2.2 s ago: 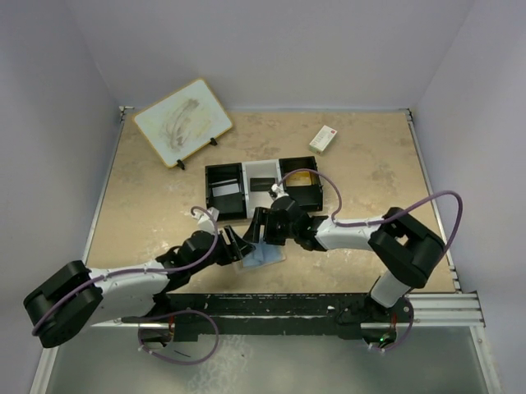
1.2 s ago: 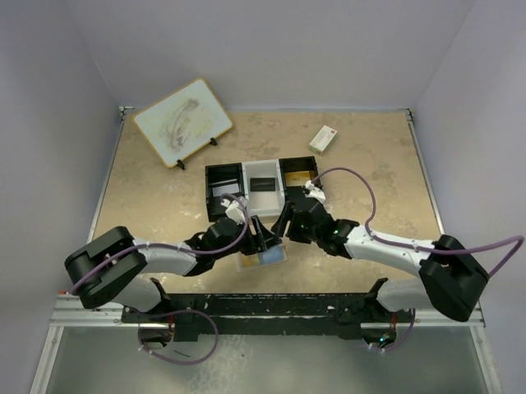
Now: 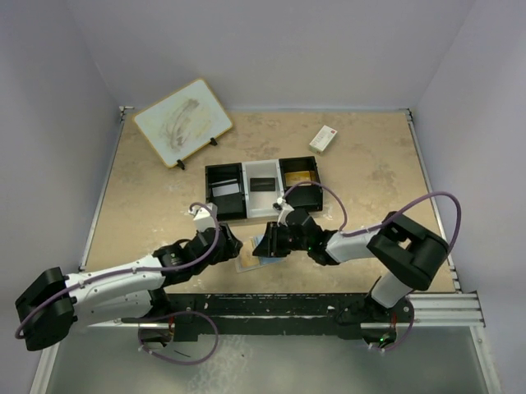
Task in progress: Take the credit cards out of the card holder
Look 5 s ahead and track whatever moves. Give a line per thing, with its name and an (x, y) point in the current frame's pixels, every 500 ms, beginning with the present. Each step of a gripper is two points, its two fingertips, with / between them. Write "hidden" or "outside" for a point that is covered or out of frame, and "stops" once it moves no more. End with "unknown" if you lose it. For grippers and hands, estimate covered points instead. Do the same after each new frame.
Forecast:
gold card: (248, 257) (248, 254) (248, 252) (249, 250) (251, 250) (251, 250) (253, 250) (255, 251) (256, 251) (260, 251) (264, 251)
robot's left gripper: (229, 245)/(241, 243) (238, 251)/(244, 250) (239, 251)/(241, 251) (241, 250)/(242, 249) (242, 251)/(243, 251) (243, 252)/(244, 252) stops
robot's right gripper: (253, 252)/(257, 252) (252, 252)/(255, 253) (253, 251)/(255, 252) (257, 250)/(257, 250) (260, 250)/(262, 251) (256, 248)/(257, 248) (262, 248)/(262, 248) (266, 248)/(266, 248) (261, 251)/(262, 251) (265, 249)/(265, 249) (275, 249)/(275, 249)

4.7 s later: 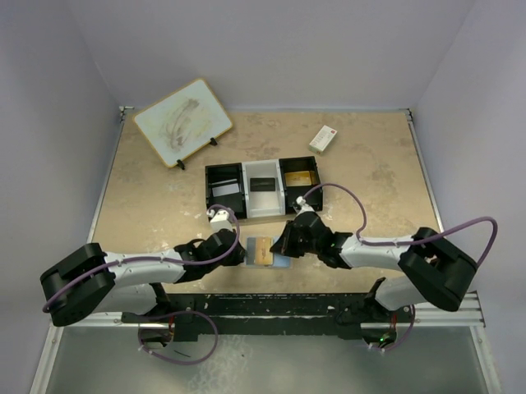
gold card: (264, 251) (265, 251) (265, 251) (266, 251) (271, 243) (288, 219) (299, 193) hidden hidden hidden hidden
robot's left gripper: (245, 253)/(246, 253) (243, 248)/(251, 248) (259, 251)/(260, 251) (258, 251)/(259, 251) (257, 251)/(259, 251) (252, 245)/(256, 245) (224, 228)/(248, 228) (194, 214)/(219, 211) (181, 212)/(206, 208) (176, 212)/(202, 208) (175, 212)/(201, 208)
robot's right gripper: (271, 249)/(271, 249) (274, 250)/(274, 250) (273, 250)/(273, 250) (269, 249)/(270, 249) (269, 248)/(269, 248) (296, 211)/(296, 211) (298, 198)/(298, 198) (300, 185)/(300, 185) (303, 179)/(303, 179) (297, 174)/(297, 174) (296, 172)/(296, 172)

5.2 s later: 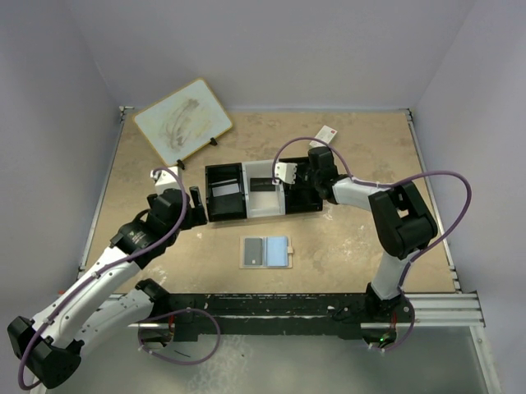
robot's left gripper: (177, 213)/(202, 208) (177, 213)/(203, 209) (178, 213)/(204, 209) (176, 212)/(201, 208) (162, 214)/(189, 206) (161, 214)/(188, 206) (162, 214)/(189, 206) (181, 217)/(205, 210) (187, 225)/(208, 217) (171, 217)/(193, 206) (203, 232)/(223, 225)
robot's right gripper: (296, 172)/(296, 172) (296, 179)/(297, 176) (298, 170)/(304, 156) (270, 200)/(291, 194) (248, 245)/(272, 242) (241, 246)/(262, 244) (246, 248)/(261, 247) (248, 247)/(259, 246) (237, 244)/(257, 242) stops

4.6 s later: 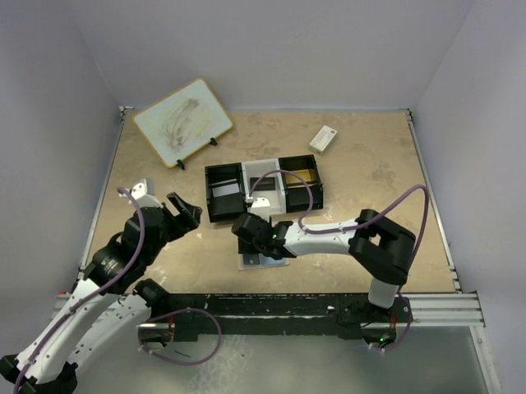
robot's left gripper: (179, 219)/(200, 209) (209, 235)/(228, 229) (206, 235)/(222, 227) (198, 230)/(213, 221) (196, 229)/(212, 220) (193, 227)/(208, 218) (193, 229)/(209, 220) (210, 232)/(226, 225) (215, 233)/(230, 227) (215, 235)/(230, 229) (204, 230)/(219, 223)
robot's right gripper: (241, 245)/(256, 243) (235, 243)/(250, 242) (234, 243)/(250, 241) (232, 244)/(250, 241) (237, 244)/(249, 242) (233, 244)/(250, 240) (235, 244)/(249, 241) (236, 243)/(249, 242) (235, 243)/(248, 242) (233, 243)/(248, 242) (229, 243)/(249, 240)

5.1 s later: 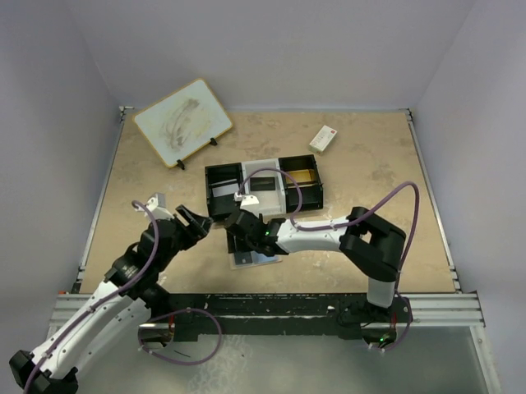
black card: (243, 251) (244, 251) (246, 250) (248, 250) (251, 250) (256, 249) (265, 249) stops
robot's left gripper: (197, 228)/(211, 219) (203, 230)/(216, 221) (227, 239)/(236, 235) (237, 248)/(244, 246) (239, 251)/(246, 249) (249, 249)/(255, 247) (267, 247)/(274, 246) (248, 235)/(259, 234) (253, 246)/(262, 244) stops
robot's right gripper: (231, 244)/(249, 240) (237, 242)/(249, 240) (239, 240)/(248, 241) (240, 240)/(248, 241) (240, 240)/(248, 241) (245, 238)/(259, 239) (269, 222)/(288, 225) (270, 228)/(279, 229) (271, 239)/(276, 240) stops

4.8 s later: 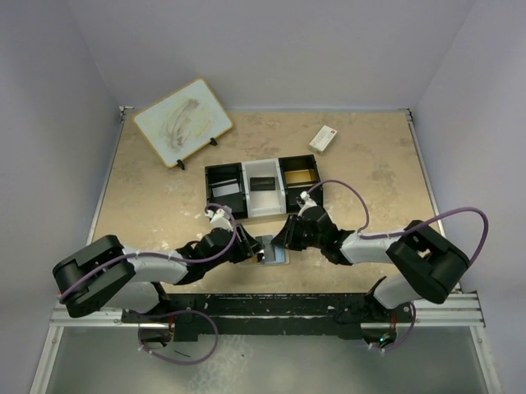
black card: (266, 249) (265, 249) (265, 248) (261, 248) (261, 248) (260, 248) (257, 248) stops
robot's left gripper: (254, 248)/(263, 245) (259, 248)/(264, 246) (260, 247)/(261, 247) (255, 248)/(257, 247) (263, 250)/(265, 249) (260, 248)/(260, 248) (255, 249)/(255, 249) (252, 249)/(253, 249) stops
robot's right gripper: (272, 242)/(275, 243) (272, 243)/(274, 243) (272, 243)/(274, 243) (273, 242)/(275, 243) (272, 242)/(274, 243) (272, 242)/(274, 243) (271, 242)/(276, 243) (261, 243)/(266, 243) (260, 249)/(265, 250) (256, 246)/(261, 246) (257, 245)/(262, 246)

